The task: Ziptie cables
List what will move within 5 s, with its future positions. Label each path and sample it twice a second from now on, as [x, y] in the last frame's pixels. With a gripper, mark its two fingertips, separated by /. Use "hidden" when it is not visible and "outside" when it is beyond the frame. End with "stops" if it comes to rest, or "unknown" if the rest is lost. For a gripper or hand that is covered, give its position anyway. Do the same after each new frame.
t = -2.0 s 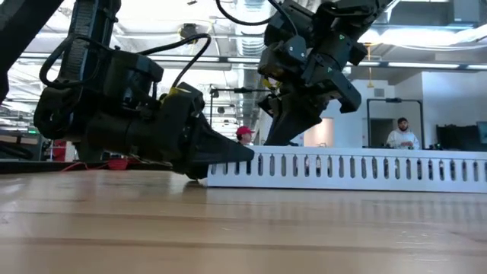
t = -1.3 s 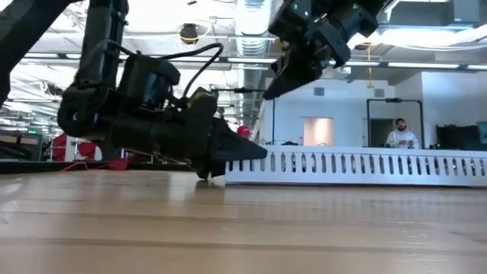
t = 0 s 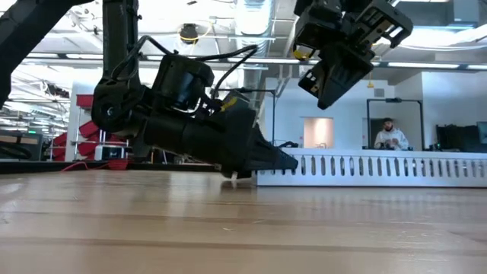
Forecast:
white slotted cable duct: [374, 167] [369, 159] [368, 165] [368, 169] [340, 169] [311, 168] [305, 167] [294, 167] [289, 166] stops
left gripper: [297, 164]/[285, 163] [292, 149]/[282, 159] [290, 154]/[279, 164] [288, 156]/[276, 166] [277, 169]/[261, 175] [255, 173]/[239, 179] [241, 173]/[231, 180] [235, 174]/[227, 179] stops
right gripper: [318, 105]/[323, 109] [311, 112]/[315, 116] [310, 137]/[315, 141] [310, 147]/[317, 150] [304, 147]/[312, 151] [284, 148]/[292, 151] [275, 147]/[282, 151] [269, 143]/[272, 146] [270, 145]/[274, 147] [264, 145]/[269, 148] [259, 145]/[264, 149]

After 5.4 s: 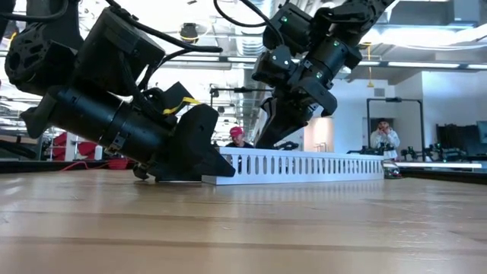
white slotted cable duct: [290, 166] [291, 166] [299, 164] [301, 167] [301, 167] [301, 167] [301, 167] [297, 166] stops
left gripper: [234, 174]/[225, 179] [234, 174]/[226, 179] [236, 174]/[228, 180] [252, 167]/[232, 183] [217, 167]/[196, 183] [166, 150]/[137, 187] [137, 142]/[110, 185] [143, 137]/[115, 172] [132, 106]/[111, 137] [117, 69]/[105, 96] [112, 54]/[102, 81]
right gripper: [254, 145]/[259, 150] [253, 145]/[257, 149] [247, 138]/[253, 142] [245, 136]/[253, 140] [274, 122]/[283, 127] [320, 104]/[325, 107] [318, 126]/[324, 129] [276, 63]/[282, 66] [314, 47]/[319, 51] [372, 44]/[375, 47] [391, 43]/[394, 46]

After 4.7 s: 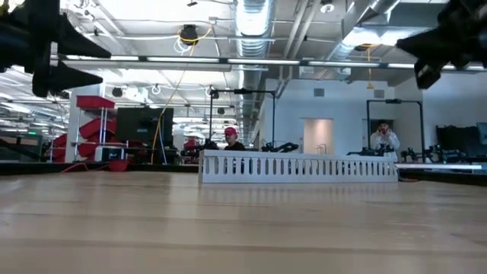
left gripper: [110, 55]/[102, 80] [113, 54]/[102, 82] [115, 54]/[102, 84] [112, 44]/[99, 72] [90, 0]/[84, 0] [91, 19]/[87, 23] [88, 32]/[85, 35] stops
right gripper: [396, 43]/[398, 46] [389, 44]/[391, 47] [382, 45]/[383, 48] [376, 44]/[378, 48] [378, 33]/[379, 40] [379, 48]/[378, 55] [379, 60]/[378, 65] [379, 67]/[378, 72] [380, 77]/[379, 82] [381, 88]/[380, 92] [381, 90]/[380, 94]

